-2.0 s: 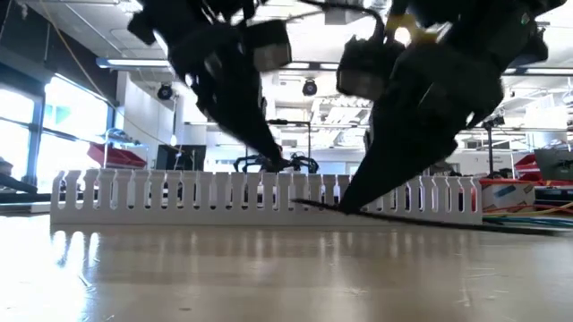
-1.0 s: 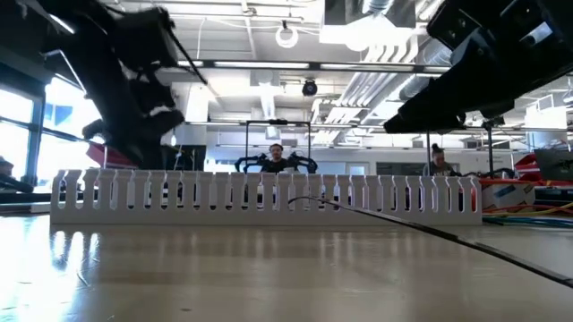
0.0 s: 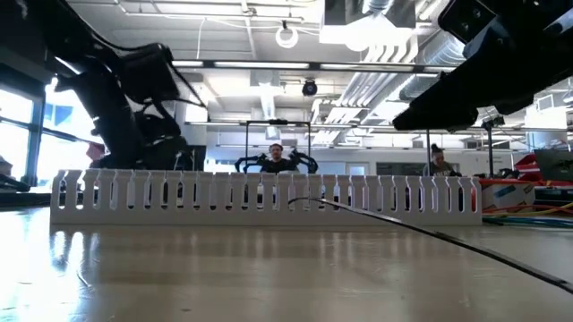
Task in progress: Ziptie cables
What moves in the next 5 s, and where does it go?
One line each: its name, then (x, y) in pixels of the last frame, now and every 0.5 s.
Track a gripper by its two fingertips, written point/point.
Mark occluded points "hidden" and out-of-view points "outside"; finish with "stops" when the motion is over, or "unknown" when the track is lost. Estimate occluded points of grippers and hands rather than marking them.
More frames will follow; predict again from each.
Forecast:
white slotted cable duct: (266, 199) (233, 199) (233, 199) (233, 199) (231, 193) (235, 194) (240, 199) stops
long black zip tie: (433, 233) (439, 218) (439, 218) (439, 218) (439, 203) (439, 207) (440, 220) stops
robot's left gripper: (144, 210)/(155, 210) (209, 167)/(214, 164) (196, 131)/(202, 129) (167, 130)/(172, 125) (149, 207)/(156, 212) (152, 190)/(160, 193) (132, 162)/(141, 163) (136, 160)/(137, 161) (126, 159)/(126, 159) (122, 151)/(122, 151) (125, 148)/(125, 148)
robot's right gripper: (409, 108)/(394, 123) (402, 109)/(390, 124) (332, 103)/(328, 114) (250, 115)/(255, 123) (230, 198)/(234, 191) (237, 176)/(240, 173) (214, 165)/(218, 165) (191, 217)/(193, 211) (250, 223)/(248, 220) (288, 179)/(284, 178) (248, 181)/(243, 180)

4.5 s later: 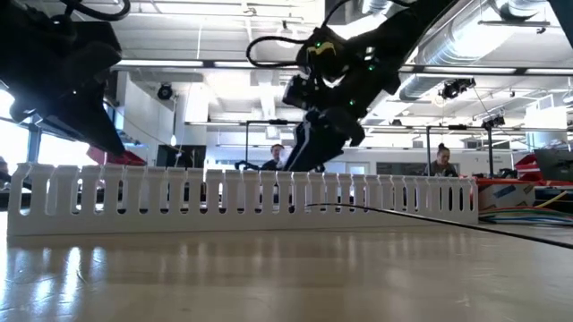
long white duct cover: hidden hidden hidden hidden hidden (267, 117) (264, 111) (261, 107) (257, 104) (238, 114) (232, 132)
robot's left gripper: (122, 151)/(122, 151) (125, 148)/(125, 148) (125, 148)/(126, 148) (138, 133)/(138, 133) (166, 60)/(166, 60) outside outside outside outside outside (81, 70)/(81, 70)
robot's right gripper: (288, 179)/(284, 178) (248, 181)/(243, 180) (241, 219)/(236, 210) (249, 246)/(245, 240) (251, 197)/(249, 196) (243, 124)/(238, 130) (251, 106)/(242, 114) (251, 100)/(241, 110) (251, 100)/(241, 110) (213, 99)/(208, 106) (216, 132)/(213, 136)

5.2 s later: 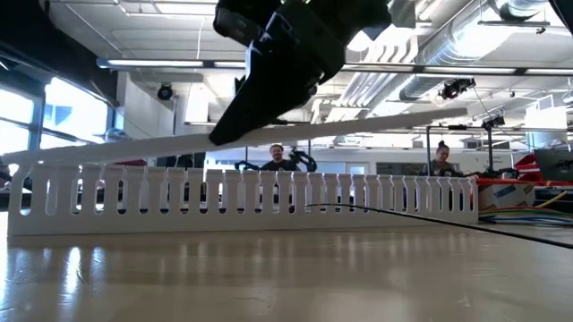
white slotted cable duct: (240, 199) (240, 200) (241, 200) (242, 200) (237, 200) (234, 200) (234, 200) (236, 200) (244, 201) (232, 198) (227, 187)
long white duct cover: (235, 140) (237, 143) (238, 147) (242, 151) (244, 170) (240, 167) (240, 169) (239, 170) (240, 151) (231, 143) (221, 123)
robot's left gripper: (88, 78)/(88, 78) (95, 110)/(95, 110) (96, 146)/(96, 146) (93, 163)/(93, 163) (93, 165)/(93, 165) (90, 167)/(90, 167) (90, 167)/(90, 167) (89, 168)/(89, 168) (118, 84)/(118, 84) (129, 90)/(129, 90) (132, 84)/(132, 84)
robot's right gripper: (216, 138)/(213, 144) (219, 145)/(216, 150) (221, 146)/(217, 151) (226, 150)/(222, 155) (231, 169)/(231, 169) (249, 124)/(241, 127) (307, 183)/(279, 182) (321, 180)/(300, 182) (333, 152)/(311, 158) (338, 147)/(315, 155) (324, 116)/(305, 133)

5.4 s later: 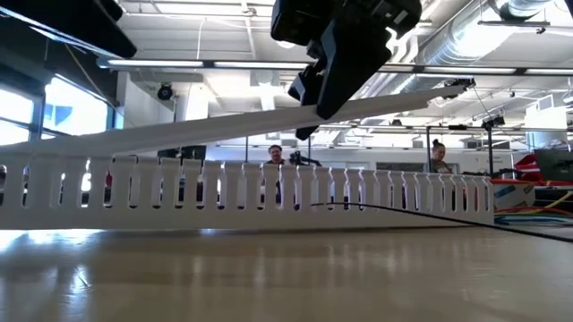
white slotted cable duct: (231, 194) (239, 197) (247, 200) (253, 199) (249, 199) (249, 199) (245, 199) stops
long white duct cover: (224, 127) (234, 128) (244, 129) (244, 128) (231, 106) (227, 123) (223, 123) (232, 116) (229, 118) (227, 122) (227, 126)
long black zip tie: (442, 217) (441, 223) (440, 228) (435, 235) (432, 241) (432, 241) (432, 238) (432, 238) (433, 234) stops
robot's left gripper: (134, 48)/(134, 48) (42, 156)/(42, 156) (32, 185)/(32, 185) (60, 212)/(60, 212) outside (10, 80)/(10, 80) (46, 120)/(46, 120) (48, 106)/(48, 106) (58, 109)/(58, 109) (62, 120)/(62, 120) (63, 124)/(63, 124)
robot's right gripper: (320, 116)/(304, 133) (316, 116)/(301, 133) (315, 117)/(301, 134) (308, 117)/(298, 134) (294, 93)/(287, 111) (290, 110)/(284, 127) (288, 109)/(282, 128) (298, 100)/(291, 120) (300, 101)/(292, 120) (302, 96)/(293, 117) (305, 113)/(295, 131)

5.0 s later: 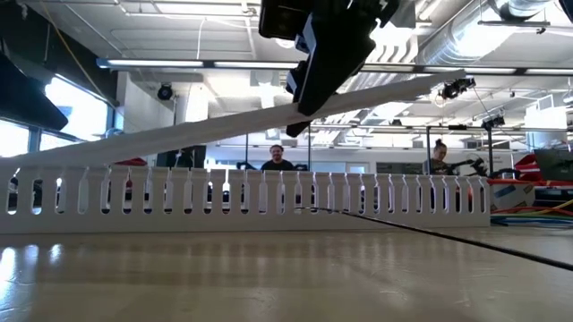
long white duct cover: (227, 126) (225, 119) (232, 104) (227, 115) (229, 122) (230, 124) (229, 122) (230, 123) (235, 125) (240, 128) (244, 129)
robot's left gripper: (63, 124)/(63, 124) (65, 108)/(65, 108) (66, 107)/(66, 107) (65, 107)/(65, 107) (67, 129)/(67, 129) (70, 142)/(70, 142) (75, 102)/(75, 102) (78, 105)/(78, 105) (79, 105)/(79, 105) (72, 125)/(72, 125) (76, 118)/(76, 118)
robot's right gripper: (305, 113)/(295, 131) (299, 106)/(289, 123) (294, 96)/(286, 110) (299, 105)/(290, 119) (300, 107)/(291, 120) (304, 120)/(295, 132) (299, 115)/(292, 128) (292, 112)/(288, 124) (297, 108)/(293, 124) (302, 121)/(297, 136) (298, 109)/(292, 126)

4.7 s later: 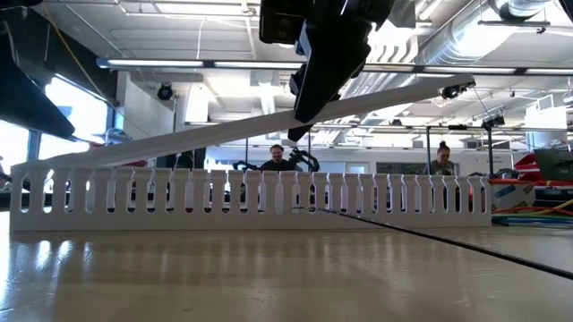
white slotted cable duct: (250, 199) (253, 199) (257, 199) (260, 199) (262, 199) (264, 199) (265, 199) (264, 199) (264, 199) (261, 199) (257, 199)
long white duct cover: (242, 129) (245, 129) (248, 129) (252, 132) (256, 142) (261, 152) (263, 163) (259, 167) (262, 163) (266, 162) (261, 143)
long black zip tie: (432, 238) (433, 237) (434, 237) (435, 236) (437, 234) (439, 232) (440, 232) (440, 230) (440, 230) (440, 227) (441, 224)
robot's left gripper: (71, 132)/(71, 132) (73, 121)/(73, 121) (83, 151)/(83, 151) (83, 166)/(83, 166) (81, 164)/(81, 164) (139, 147)/(139, 147) (147, 175)/(147, 175) (150, 155)/(150, 155) (210, 140)/(210, 140) (204, 155)/(204, 155) (208, 132)/(208, 132)
robot's right gripper: (302, 121)/(296, 136) (301, 111)/(295, 127) (309, 116)/(302, 131) (314, 130)/(305, 143) (319, 156)/(309, 165) (318, 156)/(309, 165) (324, 162)/(314, 170) (323, 181)/(312, 186) (324, 167)/(313, 174) (326, 168)/(316, 177) (332, 163)/(319, 172)

